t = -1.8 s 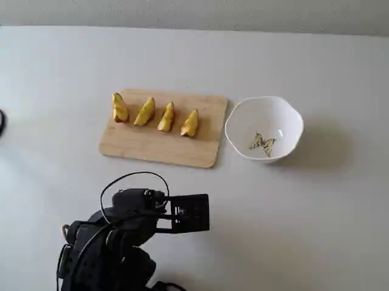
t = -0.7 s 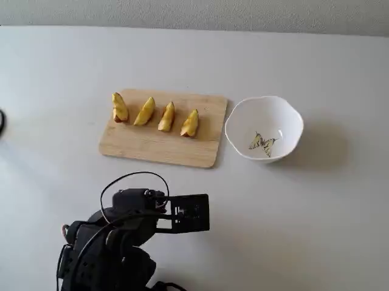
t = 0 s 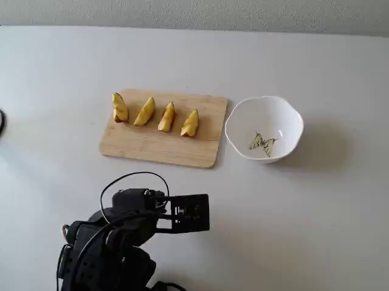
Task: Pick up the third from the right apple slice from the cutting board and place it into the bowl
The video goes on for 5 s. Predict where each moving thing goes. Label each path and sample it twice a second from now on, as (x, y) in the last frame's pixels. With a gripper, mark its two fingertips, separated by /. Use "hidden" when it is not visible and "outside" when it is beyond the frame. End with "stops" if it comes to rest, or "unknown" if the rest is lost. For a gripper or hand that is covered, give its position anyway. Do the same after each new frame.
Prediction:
apple slice: (145, 112) (145, 112) hidden (145, 112) (145, 112) (145, 112) (145, 112) (146, 113) (179, 72) (232, 117) (263, 145)
gripper: (163, 202)/(163, 202) (166, 197)/(166, 197) (138, 157)/(131, 149) (131, 119)/(115, 102) (148, 110)/(134, 94) (157, 118)/(145, 103) (158, 116)/(151, 107) (149, 119)/(146, 116) (189, 75)/(187, 69) (267, 118)/(268, 108) (256, 104)/(257, 91)

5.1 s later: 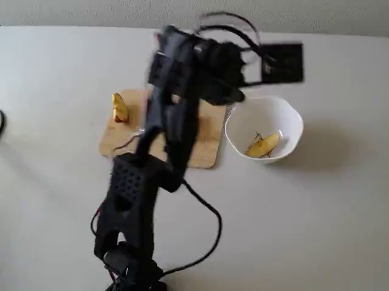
gripper: (233, 87)/(233, 81) (38, 57)/(38, 57) (131, 150)/(131, 150) (175, 203)/(175, 203) (175, 207)/(175, 207) stops

